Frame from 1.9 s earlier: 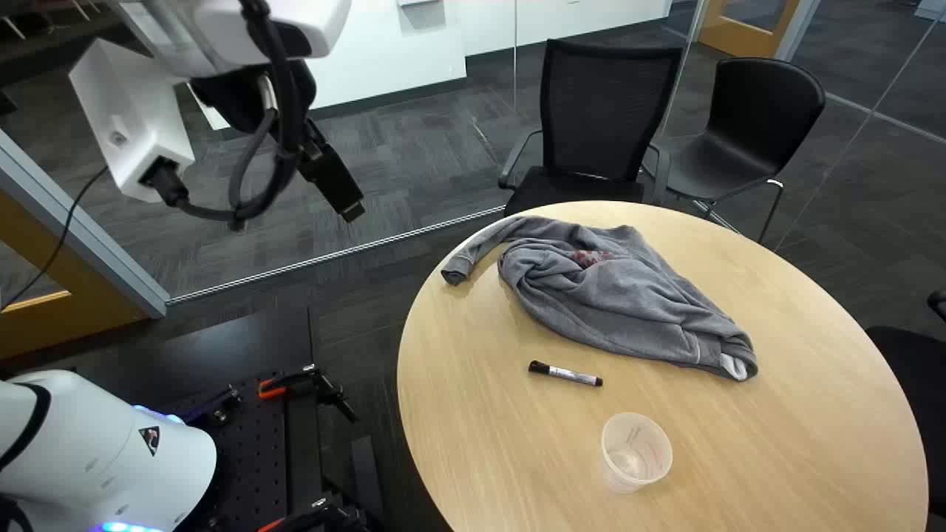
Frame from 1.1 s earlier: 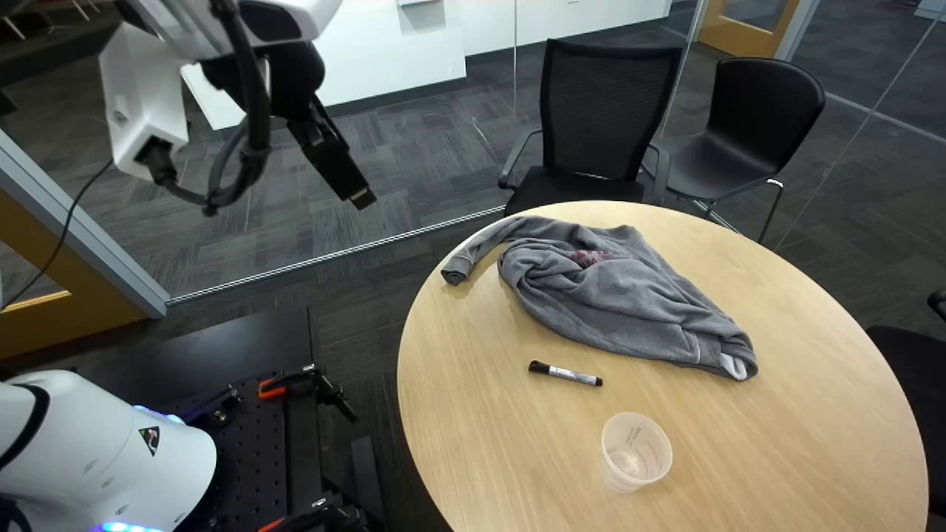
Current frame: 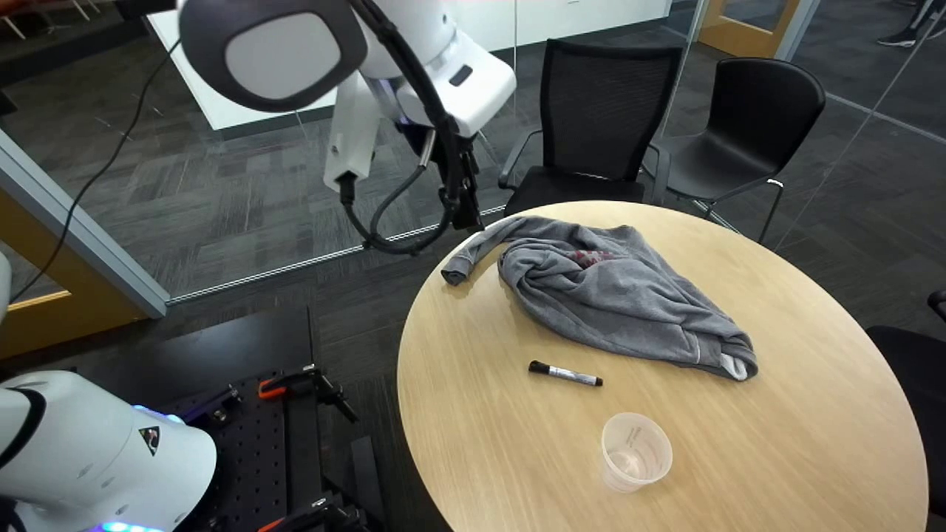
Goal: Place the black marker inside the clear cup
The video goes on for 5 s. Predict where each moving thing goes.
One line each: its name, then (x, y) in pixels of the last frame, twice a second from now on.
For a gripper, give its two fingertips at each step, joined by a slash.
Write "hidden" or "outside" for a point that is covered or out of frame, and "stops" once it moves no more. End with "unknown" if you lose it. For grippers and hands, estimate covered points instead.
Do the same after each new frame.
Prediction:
black marker: (566, 374) (566, 374) (566, 374) (566, 374) (566, 374) (566, 374) (566, 374) (566, 374) (566, 374) (564, 369) (560, 354)
gripper: (479, 227)/(473, 175) (511, 265)/(508, 214) (531, 298)/(530, 249) (543, 328)/(544, 282) (541, 339)/(543, 293) (547, 347)/(549, 301) (567, 364)/(569, 319) (566, 379)/(569, 336) (563, 389)/(569, 347) (563, 385)/(567, 359) (566, 376)/(567, 368)

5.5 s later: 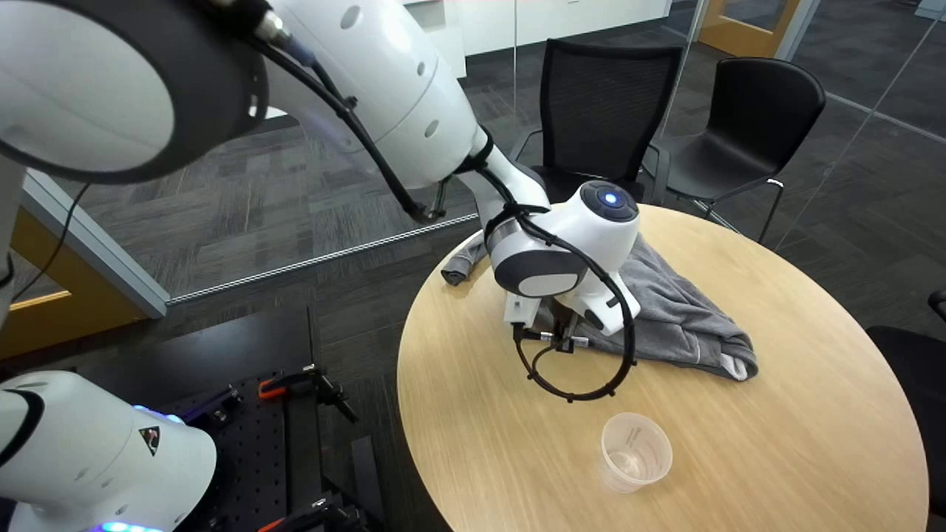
black marker: (554, 338) (550, 336) (569, 346) (576, 353) (584, 365) (594, 383) (603, 414) (622, 442) (644, 456) (647, 449) (650, 443)
gripper: (558, 346)/(558, 337) (551, 341)/(549, 332) (569, 353)/(571, 344) (571, 356)/(574, 348) (573, 363)/(580, 357) (583, 379)/(594, 375) (594, 411)/(608, 411) (605, 445)/(621, 449) (654, 467)/(671, 469) (663, 444)/(678, 443) (646, 448)/(660, 448)

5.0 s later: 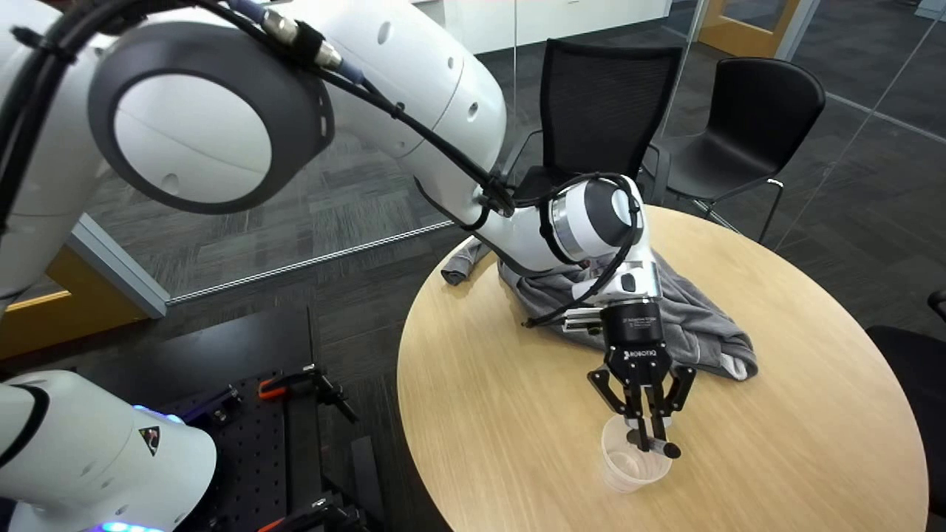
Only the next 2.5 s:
black marker: (650, 443) (644, 447) (637, 450) stops
gripper: (646, 448)/(660, 448) (646, 456)/(659, 455) (629, 452)/(670, 450) (628, 432)/(692, 428) (614, 406)/(687, 404) (567, 396)/(647, 398)

